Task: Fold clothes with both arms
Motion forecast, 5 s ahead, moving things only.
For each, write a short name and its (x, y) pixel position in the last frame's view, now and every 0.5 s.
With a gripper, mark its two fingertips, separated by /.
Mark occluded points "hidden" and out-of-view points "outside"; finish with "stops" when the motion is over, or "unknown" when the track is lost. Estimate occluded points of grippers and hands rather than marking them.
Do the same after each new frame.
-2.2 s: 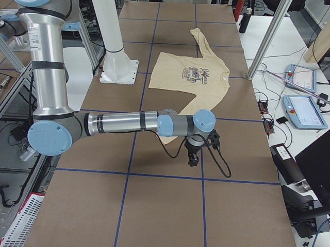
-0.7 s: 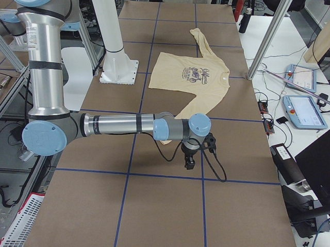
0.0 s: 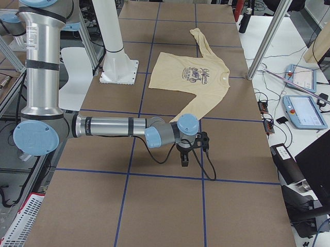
robot's right gripper: (182, 146)/(183, 162) (177, 137)/(175, 151) (170, 135)/(167, 148) (166, 137)/(163, 149) (166, 137)/(163, 149) (165, 138)/(163, 148) (164, 143)/(164, 144) (170, 131)/(170, 131) (192, 92)/(192, 92) (206, 65)/(206, 65) (212, 49)/(212, 50)

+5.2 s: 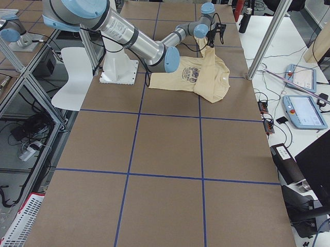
robot's left gripper: outside/(187, 1) outside/(187, 1) outside/(189, 3) (199, 9)/(196, 12) (203, 22)/(201, 25) (197, 29)/(195, 31) (198, 25)/(197, 27) (200, 25)/(199, 26) (199, 26)/(199, 27) (198, 27)/(197, 28) (197, 28)/(197, 30)
robot's right gripper: (212, 47)/(212, 48) (215, 45)/(215, 46) (218, 40)/(215, 48) (212, 51)/(207, 60) (204, 72)/(201, 83) (202, 76)/(199, 88) (202, 77)/(199, 88) (202, 77)/(199, 89) (202, 79)/(199, 90) stops

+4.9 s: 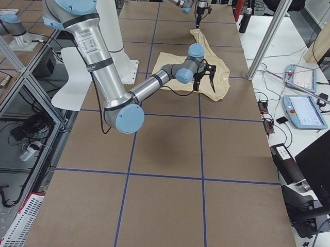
robot's left gripper: (197, 28)/(197, 29) (197, 29)/(196, 30) (197, 30)/(197, 30) (199, 29)/(199, 29) (201, 32)/(201, 32) (208, 49)/(208, 49) (212, 63)/(212, 63) (211, 71)/(211, 71) (205, 67)/(209, 67) (195, 47)/(197, 46) (194, 37)/(196, 36)
robot's right gripper: (200, 80)/(197, 91) (200, 80)/(197, 91) (200, 79)/(197, 91) (198, 83)/(195, 94) (199, 96)/(197, 109) (200, 113)/(199, 125) (200, 120)/(199, 133) (202, 121)/(201, 134) (196, 101)/(192, 113) (175, 79)/(169, 90) (159, 76)/(152, 84)

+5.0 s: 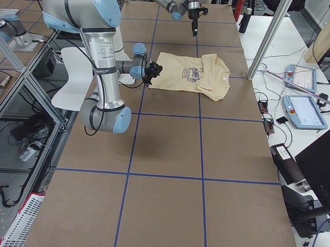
robot's left gripper: (194, 37)/(196, 36) (195, 37)/(196, 36) (195, 37)/(196, 36) (194, 37)/(195, 36) (194, 37)/(195, 36) (194, 37)/(195, 36) (194, 37)/(195, 36) (194, 37)/(195, 36) (186, 40)/(189, 39) (167, 45)/(170, 46) (159, 50)/(162, 53)
robot's right gripper: (158, 76)/(152, 85) (157, 79)/(149, 87) (156, 80)/(149, 88) (155, 81)/(148, 88) (154, 82)/(148, 88) (152, 84)/(150, 87) (151, 85)/(151, 85) (149, 86)/(149, 86) (145, 87)/(145, 87) (142, 89)/(142, 89) (142, 91)/(142, 91)

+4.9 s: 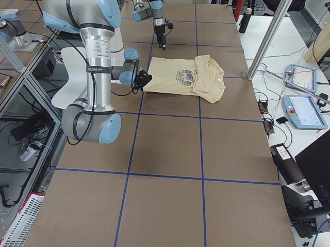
yellow long-sleeved shirt: (186, 78) (186, 78) (186, 78) (186, 78) (186, 78) (186, 78) (184, 78) (181, 77) (183, 78) (188, 79) (193, 80)
robot's left gripper: (160, 50)/(163, 52) (155, 52)/(158, 55) (152, 54)/(156, 57) (151, 57)/(154, 59) (151, 57)/(154, 60) (152, 58)/(153, 60) (152, 58)/(152, 58) (147, 54)/(147, 54) (145, 51)/(145, 51) (167, 46)/(167, 46) (190, 48)/(190, 48)
robot's right gripper: (142, 91)/(142, 91) (142, 91)/(142, 91) (142, 91)/(142, 91) (142, 90)/(142, 90) (142, 90)/(142, 90) (142, 89)/(142, 89) (142, 89)/(142, 89) (137, 87)/(137, 87) (138, 83)/(138, 83) (165, 83)/(165, 83) (192, 85)/(192, 85)

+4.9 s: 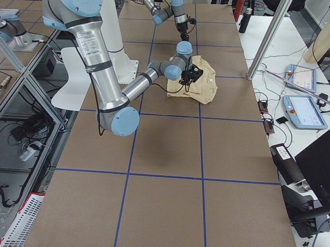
robot's left gripper: (186, 48)/(186, 48) (198, 49)/(198, 49) (205, 54)/(205, 54) (209, 56)/(209, 56) (210, 57)/(210, 57) (210, 56)/(211, 57) (213, 51)/(215, 52) (213, 47)/(215, 48) stops
robot's right gripper: (186, 85)/(186, 85) (202, 87)/(202, 87) (212, 90)/(212, 90) (215, 94)/(215, 94) (217, 93)/(216, 93) (219, 90)/(216, 93) (205, 89)/(201, 96) (189, 89)/(183, 96) (183, 90)/(177, 96) (182, 91)/(178, 96) (180, 93)/(180, 93)

